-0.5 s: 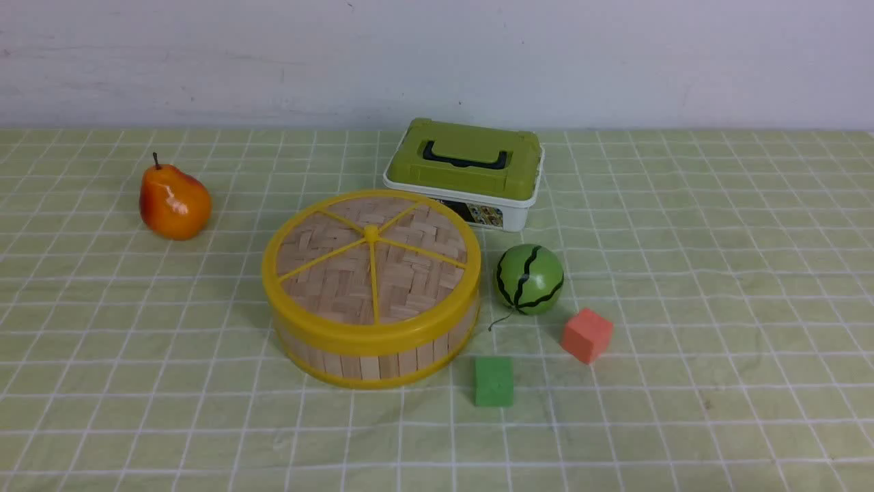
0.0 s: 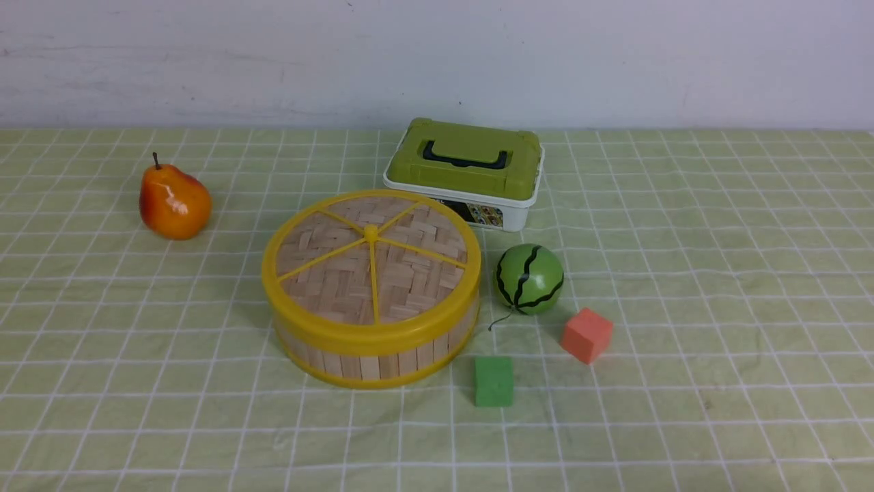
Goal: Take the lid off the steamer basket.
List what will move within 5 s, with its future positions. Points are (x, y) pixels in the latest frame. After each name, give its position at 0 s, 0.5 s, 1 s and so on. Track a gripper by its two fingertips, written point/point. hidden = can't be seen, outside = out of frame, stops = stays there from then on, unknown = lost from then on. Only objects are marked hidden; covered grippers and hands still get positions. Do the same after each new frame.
yellow-rimmed woven steamer lid: (371, 267) (371, 267) (371, 267) (371, 267) (371, 267) (371, 267) (371, 267) (371, 267) (371, 265) (247, 187) (95, 211)
robot's left gripper: outside outside outside outside outside (260, 120)/(260, 120) (363, 209)/(371, 211) (354, 232)/(388, 239) (368, 228)/(380, 230) (270, 69)/(285, 72) (68, 204)/(84, 203)

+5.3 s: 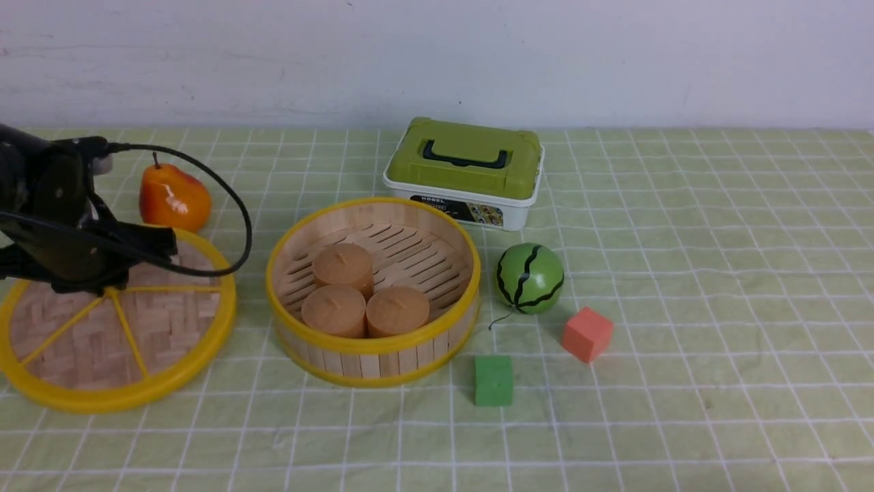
yellow-rimmed woven steamer lid: (116, 318) (123, 324) (131, 329) stops
robot's left gripper: (103, 279)/(117, 277) (96, 259)/(138, 250) (49, 65)/(49, 65) (32, 309)/(32, 309) (26, 385)/(26, 385) outside outside stops

